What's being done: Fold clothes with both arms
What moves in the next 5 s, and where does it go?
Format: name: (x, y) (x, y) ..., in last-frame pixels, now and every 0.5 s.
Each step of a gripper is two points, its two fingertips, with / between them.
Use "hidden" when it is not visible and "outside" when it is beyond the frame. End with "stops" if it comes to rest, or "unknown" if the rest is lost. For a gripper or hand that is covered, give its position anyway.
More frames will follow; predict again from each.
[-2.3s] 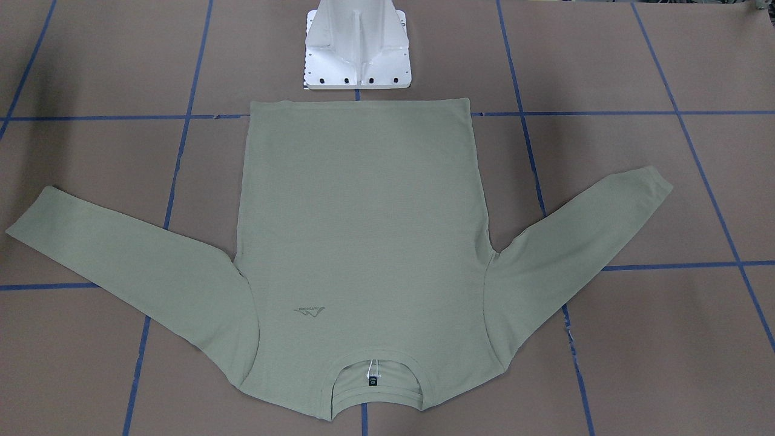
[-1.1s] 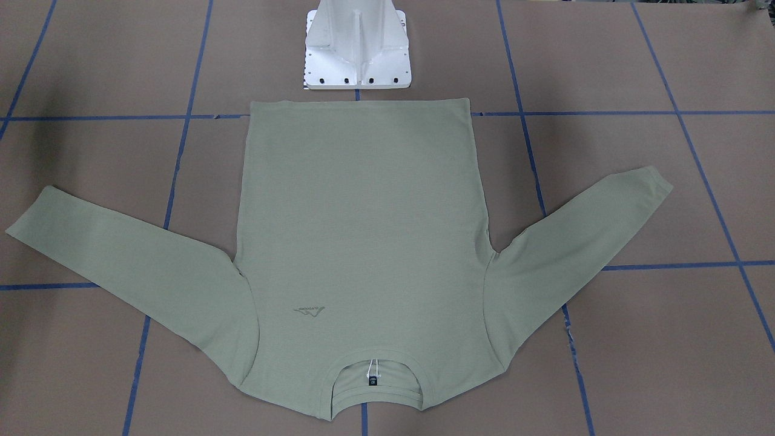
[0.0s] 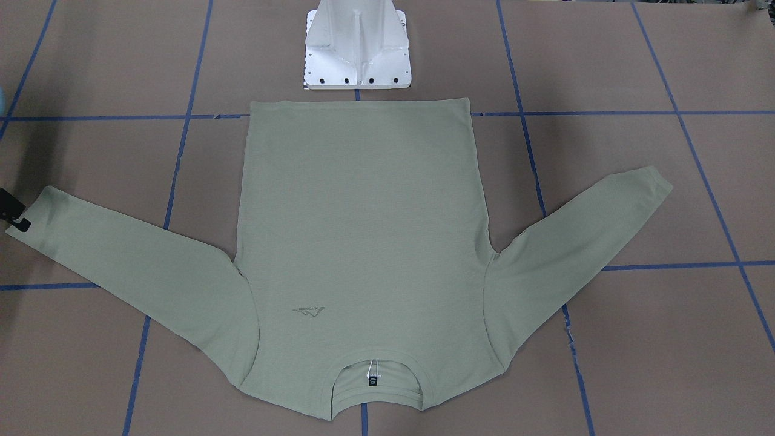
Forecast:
green long-sleeve shirt: (358, 257) (358, 257) (358, 257) (358, 257) (361, 257) (367, 257) (373, 257) (378, 257) (383, 257) stops
robot's right gripper: (26, 229)/outside (29, 230)/outside (33, 232)/(7, 232) (26, 237)/(25, 237) (27, 231)/(26, 231) (47, 207)/(45, 207) (146, 202)/(144, 202) (277, 246)/(275, 246) (386, 262)/(384, 262) (425, 257)/(424, 257) (449, 263)/(443, 262)

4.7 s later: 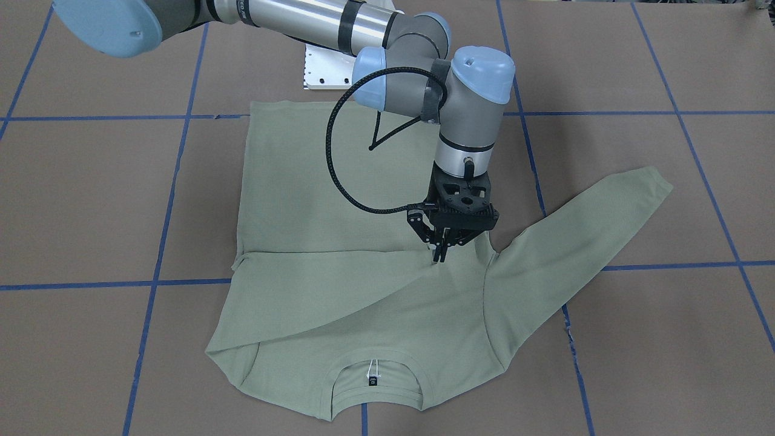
robot's left gripper: outside outside outside outside outside/(734, 197) (713, 197)/(681, 190) (691, 193)/(665, 188) (683, 191)/(659, 186) (680, 191)/(657, 186) (677, 190)/(655, 185) (672, 190)/(654, 186)
robot's right gripper: (438, 260)/(436, 260) (466, 264)/(438, 262) (462, 282)/(406, 279) (340, 323)/(278, 323) (186, 316)/(121, 321) (121, 290)/(57, 297) (116, 288)/(52, 295) stops

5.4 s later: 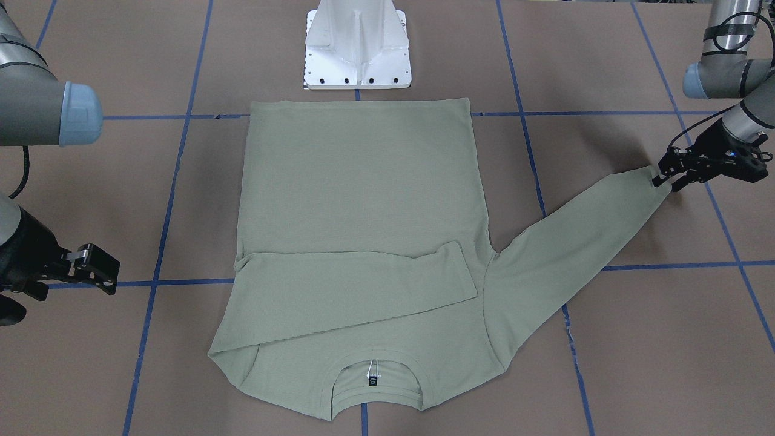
green long-sleeve shirt: (386, 257) (386, 257) (386, 257) (383, 257) (376, 258) (370, 259) stops
robot's left gripper: (671, 190)/(653, 185) (661, 188)/(658, 187) (647, 179)/(646, 179) (616, 173)/(614, 173) (541, 197)/(539, 197) (400, 240)/(398, 240) (311, 243)/(309, 243) (278, 244)/(276, 244) (280, 249)/(255, 251) (331, 246)/(284, 243) (417, 209)/(374, 202)
robot's right gripper: (112, 288)/(48, 294) (112, 288)/(48, 294) (112, 288)/(48, 294) (111, 288)/(48, 294) (105, 290)/(41, 295) (42, 293)/outside outside outside outside (24, 274)/outside (135, 204)/(82, 204)

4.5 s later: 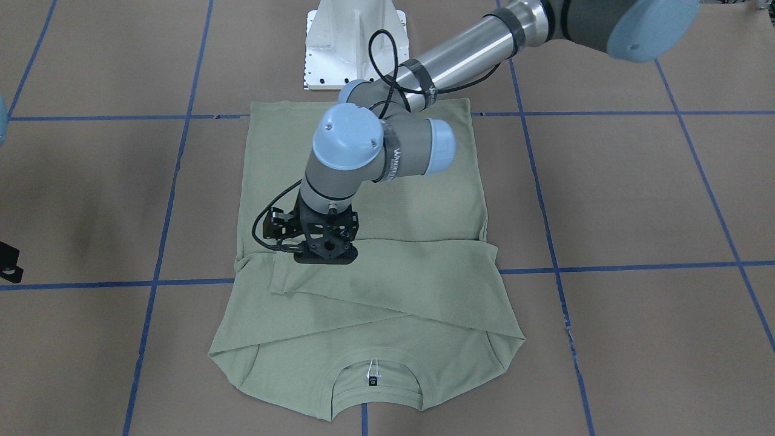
robot's left gripper: (326, 247)/(278, 245) (412, 212)/(369, 205) (466, 163)/(427, 152) (474, 123)/(439, 116) (471, 109)/(444, 108) (470, 107)/(444, 107) (467, 105)/(443, 105) (465, 105)/(443, 106) (456, 103)/(443, 102) (447, 99)/(447, 99) (449, 99)/(447, 99)
robot's right gripper: (19, 276)/outside (129, 210)/(75, 210) (206, 145)/(166, 144) (236, 115)/(203, 112) stops

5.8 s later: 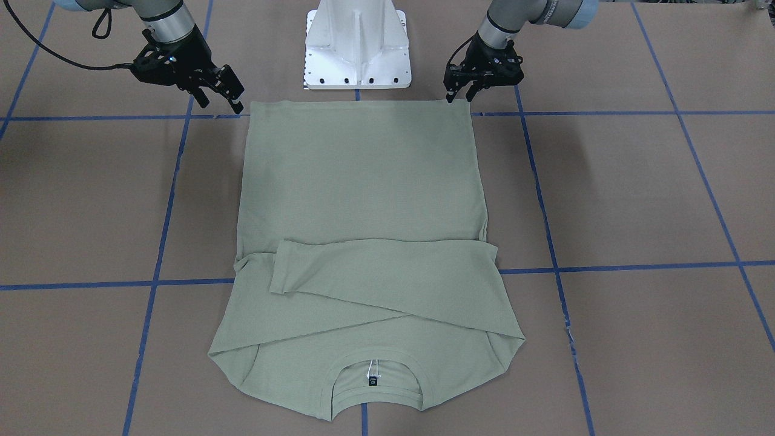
robot's left gripper: (466, 102)/(448, 102) (468, 102)/(450, 104) (468, 103)/(450, 104) (463, 105)/(453, 105) (455, 103)/(455, 103) (447, 94)/(446, 94) stops
robot's right gripper: (240, 114)/(208, 108) (240, 113)/(208, 108) (240, 113)/(208, 108) (240, 113)/(208, 108) (239, 113)/(208, 107) (237, 118)/(210, 106) (265, 113)/(238, 102) (272, 113)/(248, 103) (270, 112)/(248, 103) (268, 112)/(249, 104) (267, 111)/(256, 107)

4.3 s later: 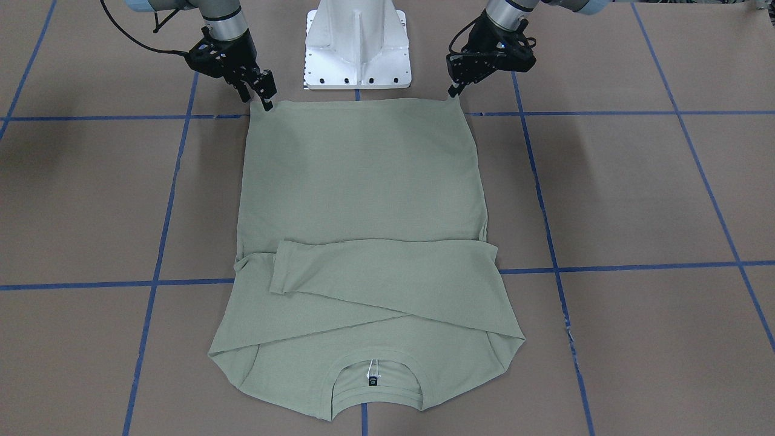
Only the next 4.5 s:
green long-sleeve shirt: (366, 259) (366, 259) (365, 258) (362, 240) (354, 202) (357, 231) (360, 259) stops
robot's left gripper: (451, 97)/(450, 97) (451, 97)/(450, 97) (451, 97)/(450, 97) (450, 68)/(449, 68) (449, 10)/(448, 10) (447, 102)/(446, 102) (494, 199)/(493, 199) (500, 276)/(498, 277) (501, 297)/(500, 297) (499, 297)/(497, 297)
robot's right gripper: (269, 111)/(248, 103) (269, 111)/(252, 105) (260, 109)/(259, 108) (243, 72)/(241, 72) (229, 22)/(227, 22) (230, 81)/(229, 80) (222, 178)/(221, 177) (234, 273)/(232, 272) (230, 323)/(228, 322) (224, 326)/(222, 325)

